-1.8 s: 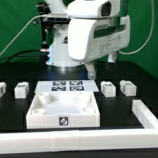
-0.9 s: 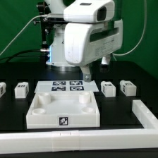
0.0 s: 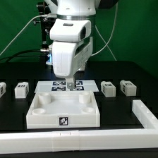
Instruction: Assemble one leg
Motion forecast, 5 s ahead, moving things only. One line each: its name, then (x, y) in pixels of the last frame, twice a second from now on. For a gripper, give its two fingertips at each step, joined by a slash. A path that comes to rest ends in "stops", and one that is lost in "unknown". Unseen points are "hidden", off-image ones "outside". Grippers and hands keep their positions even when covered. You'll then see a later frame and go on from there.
white square tabletop: (63, 110) (63, 110) (63, 110) (62, 110) (61, 109) (60, 109) (62, 110) (73, 112) (85, 114) (96, 115) (106, 116)
gripper: (72, 87)/(79, 78) (73, 88)/(76, 79) (68, 94)/(69, 84) (67, 101)/(68, 90) (67, 99)/(68, 91) (67, 96)/(68, 94) (67, 96)/(68, 94) (77, 98)/(77, 97) (82, 99)/(82, 98) (89, 100)/(89, 98) (103, 102)/(102, 100)

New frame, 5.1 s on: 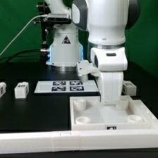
gripper: (103, 102)/(103, 100) (103, 103)/(102, 101) (104, 104)/(103, 102) (105, 105)/(102, 96) (101, 98)/(102, 88) (101, 98)/(102, 89) (98, 98)/(104, 89) (96, 96)/(112, 90) (104, 93)/(125, 89) (112, 92)/(133, 88) (123, 90)/(144, 87)

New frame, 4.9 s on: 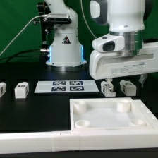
white table leg with tags: (128, 88) (128, 88) (128, 88) (128, 88) (128, 88) (128, 88) (128, 88) (128, 88) (128, 88) (128, 88) (128, 85)
gripper: (118, 91)/(140, 88) (125, 89)/(146, 86) (123, 86)/(144, 85) (123, 89)/(143, 88) (121, 91)/(141, 89) (122, 89)/(142, 87) (120, 87)/(139, 85) (120, 89)/(139, 87) (118, 88)/(137, 87) (121, 89)/(135, 88) (123, 88)/(132, 87)

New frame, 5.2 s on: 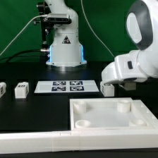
white table leg with tags: (127, 82) (124, 69) (123, 66) (123, 68) (122, 70) (119, 71) (114, 73) (116, 76) (114, 78) (115, 80) (118, 83)
gripper: (123, 82)/(131, 81) (119, 70)/(128, 69) (118, 67)/(127, 66) (120, 70)/(130, 70) (117, 69)/(127, 69) (115, 70)/(125, 69) (108, 72)/(119, 72) (112, 75)/(124, 74) (105, 78)/(117, 76) (108, 79)/(119, 78) (113, 80)/(125, 78)

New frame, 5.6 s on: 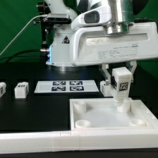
white table leg with tags: (121, 86) (126, 89) (131, 92) (136, 95) (138, 98) (140, 101) (140, 104) stops
gripper: (114, 84)/(126, 82) (113, 90)/(126, 89) (116, 93)/(129, 92) (128, 94)/(140, 92) (131, 98)/(143, 96) (132, 100)/(145, 98) (132, 102)/(144, 101) (132, 102)/(144, 100) (122, 103)/(149, 100) (120, 98)/(147, 94) (122, 97)/(149, 92)

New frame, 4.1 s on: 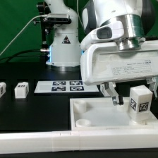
gripper: (122, 103)/(149, 99) (120, 96)/(147, 93) (123, 96)/(149, 90) (120, 97)/(146, 89) (120, 97)/(146, 90) (122, 100)/(151, 94) (125, 100)/(149, 95) (130, 99)/(144, 96) (131, 98)/(146, 98) (134, 96)/(147, 100) (136, 93)/(152, 103)

